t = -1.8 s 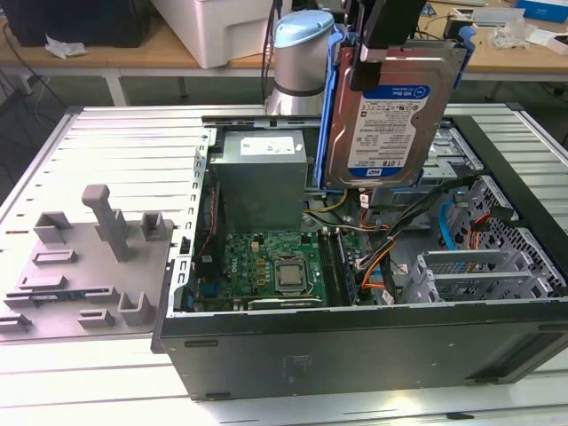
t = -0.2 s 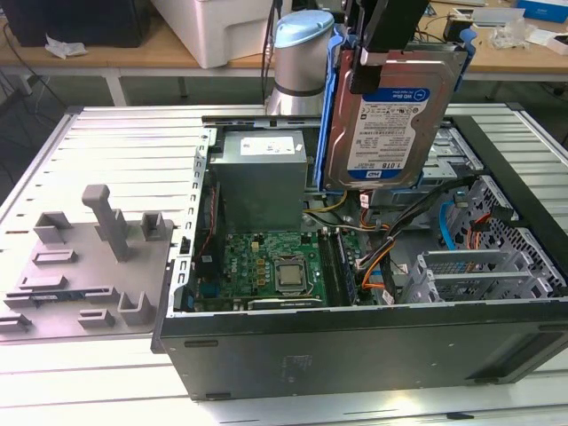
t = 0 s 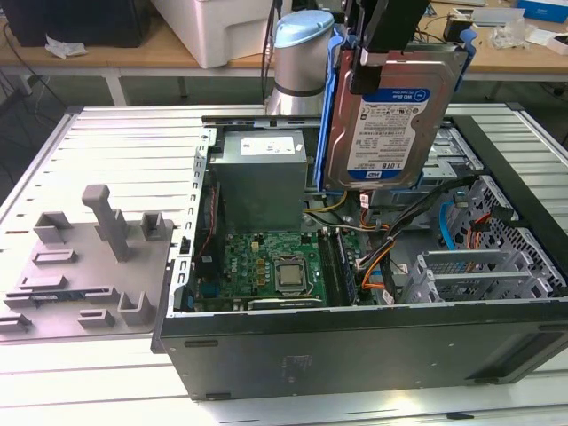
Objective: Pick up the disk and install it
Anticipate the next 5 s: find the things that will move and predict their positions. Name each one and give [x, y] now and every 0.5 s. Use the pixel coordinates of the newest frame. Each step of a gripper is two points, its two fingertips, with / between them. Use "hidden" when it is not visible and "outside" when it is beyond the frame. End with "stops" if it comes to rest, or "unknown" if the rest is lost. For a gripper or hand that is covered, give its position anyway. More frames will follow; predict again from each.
hard disk in blue caddy: [386, 119] [386, 121] [386, 122] [389, 124] [396, 129] [403, 133] [416, 138] [434, 142] [452, 147] [470, 152] [489, 157]
gripper: [353, 81]/[361, 97] [353, 83]/[361, 99] [354, 84]/[361, 100] [354, 84]/[361, 101] [356, 88]/[364, 105] [368, 94]/[376, 111] [380, 97]/[389, 116] [396, 101]/[406, 119] [413, 104]/[424, 123] [438, 110]/[452, 130] [460, 115]/[475, 135]

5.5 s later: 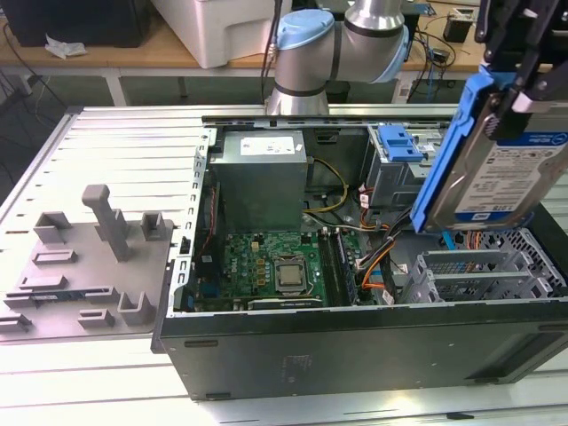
hard disk in blue caddy: [508, 162] [521, 163] [532, 163] [535, 164] [538, 165] [538, 167] [537, 170] [536, 172] [534, 176] [533, 178] [532, 180]
gripper: [478, 118]/[495, 139] [498, 120]/[516, 141] [508, 120]/[527, 141] [512, 120]/[531, 141] [515, 122]/[535, 142] [516, 123]/[535, 144] [515, 127]/[534, 148] [513, 130]/[532, 151] [512, 134]/[530, 155] [511, 136]/[529, 158] [510, 139]/[527, 161]

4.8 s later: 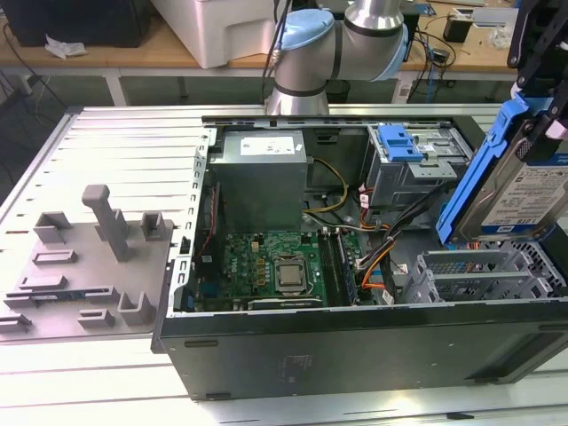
hard disk in blue caddy: [532, 179] [531, 181] [529, 184] [527, 187] [525, 191] [524, 193] [522, 195] [520, 197] [519, 199] [518, 200] [516, 202]
gripper: [510, 138]/[528, 159] [509, 141]/[527, 162] [508, 144]/[525, 166] [506, 148]/[523, 170] [505, 151]/[522, 173] [505, 154]/[521, 176] [504, 156]/[520, 178] [502, 158]/[519, 181] [502, 161]/[518, 183] [500, 163]/[516, 185] [499, 165]/[515, 188]

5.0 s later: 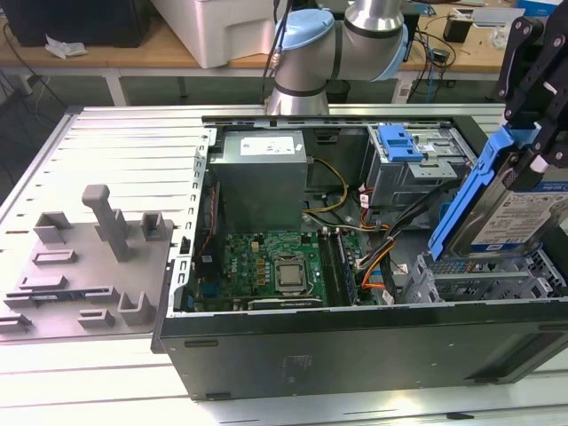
hard disk in blue caddy: [516, 202] [514, 206] [513, 208] [512, 210] [511, 212] [511, 213] stops
gripper: [499, 165]/[515, 188] [498, 168]/[513, 191] [497, 171]/[512, 194] [496, 173]/[511, 196] [495, 176]/[511, 199] [495, 178]/[510, 202] stops

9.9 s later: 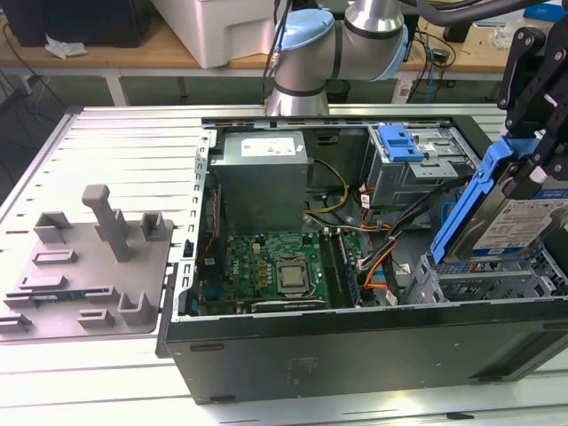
hard disk in blue caddy: [515, 209] [515, 209] [514, 210] [513, 211] [513, 211] [512, 212] [510, 214] [509, 217] [509, 218] [507, 220] [506, 224]
gripper: [499, 172]/[515, 195] [499, 173]/[514, 196] [499, 173]/[514, 197] [498, 174]/[513, 198] [498, 175]/[512, 199] [498, 176]/[513, 199] [496, 179]/[511, 202] [495, 181]/[509, 204] [493, 184]/[508, 207] [492, 186]/[506, 209] [490, 190]/[504, 213]

